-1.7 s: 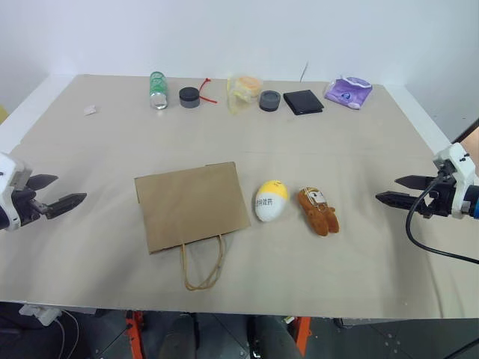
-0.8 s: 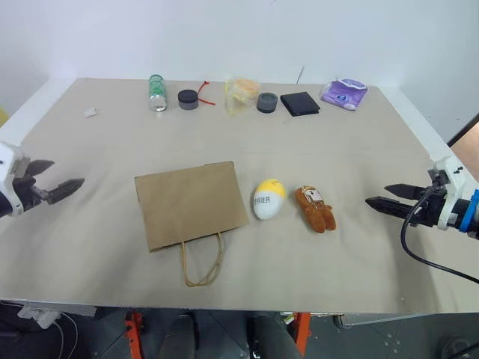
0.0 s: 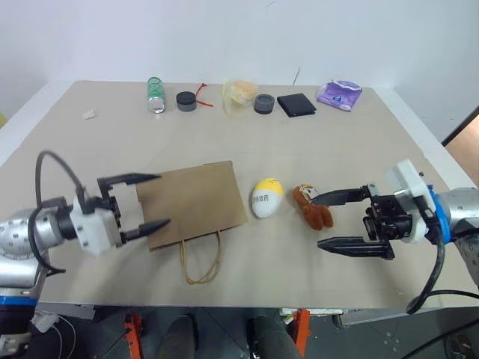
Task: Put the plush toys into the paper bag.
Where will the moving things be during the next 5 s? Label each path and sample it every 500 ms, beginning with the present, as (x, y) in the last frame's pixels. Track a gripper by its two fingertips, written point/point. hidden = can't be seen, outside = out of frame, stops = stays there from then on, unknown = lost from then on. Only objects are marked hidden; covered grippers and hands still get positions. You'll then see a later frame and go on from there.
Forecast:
brown paper bag: (191, 205) (191, 205) (191, 205) (191, 205) (191, 194) (193, 191) (189, 185) (184, 178) stops
yellow and white egg-shaped plush: (268, 199) (268, 199) (268, 199) (268, 199) (265, 198) (263, 197) (257, 196) (250, 195) (250, 194) (246, 191) (238, 185)
left gripper: (162, 177)/(171, 220) (173, 206)/(176, 246) (184, 236)/(181, 271) (199, 240)/(197, 255) (212, 200)/(208, 205) (215, 189)/(212, 194) (196, 159)/(196, 164) (172, 122)/(175, 126) (168, 119)/(171, 123) (169, 136)/(172, 139) (168, 136)/(171, 139)
right gripper: (309, 200)/(317, 244) (308, 205)/(314, 247) (307, 209)/(311, 251) (305, 207)/(309, 249) (283, 207)/(280, 228) (233, 199)/(231, 206) (214, 198)/(212, 202) (203, 199)/(201, 203) (202, 197)/(200, 201) (240, 175)/(226, 187) (251, 171)/(234, 188)

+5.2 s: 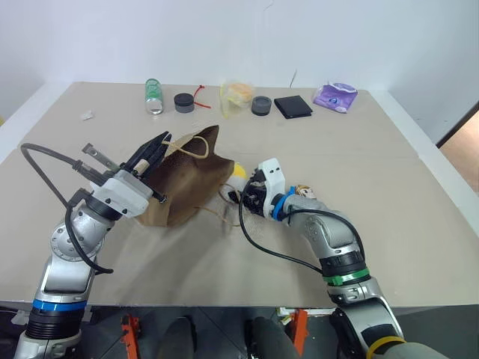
brown paper bag: (184, 181) (185, 180) (182, 176) (179, 172) (183, 179) stops
yellow and white egg-shaped plush: (235, 182) (231, 175) (207, 174) (184, 172) (186, 175) (179, 184) (177, 184) stops
brown plush toy: (310, 207) (310, 207) hidden hidden (310, 207) (310, 207) (298, 199) (217, 185) (200, 182) (202, 183) (204, 184)
left gripper: (168, 132)/(171, 135) (170, 133)/(174, 136) (174, 134)/(178, 137) (179, 135)/(183, 138) (176, 134)/(180, 137) (176, 133)/(180, 136) (176, 132)/(180, 135) stops
right gripper: (241, 178)/(228, 194) (240, 171)/(230, 184) (215, 170)/(205, 184) (190, 169)/(181, 183) (265, 160)/(247, 175) (298, 191)/(287, 202) (293, 188)/(287, 192) (213, 173)/(208, 176) (209, 179)/(203, 190) (230, 191)/(222, 214) (241, 208)/(234, 239)

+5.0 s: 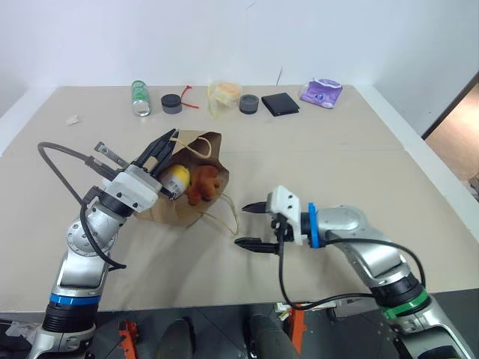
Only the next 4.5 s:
brown paper bag: (183, 180) (186, 177) (191, 172) (193, 176) (191, 176) (190, 175) (191, 176) (208, 179) (225, 217) (233, 233)
yellow and white egg-shaped plush: (174, 182) (179, 180) (196, 180) hidden hidden hidden hidden hidden hidden hidden
brown plush toy: (204, 184) (209, 180) (216, 164) (209, 159) (207, 159) (202, 160) (199, 160) (212, 164) (233, 205) (245, 225)
left gripper: (175, 129)/(179, 132) (175, 129)/(178, 132) (162, 125)/(166, 128) (144, 142)/(175, 157) (148, 173)/(179, 190) (159, 187)/(186, 204) (175, 185)/(185, 191) (186, 188)/(189, 191) (190, 214)/(193, 217) (194, 231)/(197, 233)
right gripper: (241, 209)/(234, 242) (239, 197)/(237, 205) (229, 151)/(228, 156) (235, 126)/(220, 159) (213, 158)/(205, 177) (184, 179)/(183, 182) (182, 177)/(180, 181) (265, 150)/(266, 170) (303, 146)/(306, 174) (310, 150)/(314, 181)

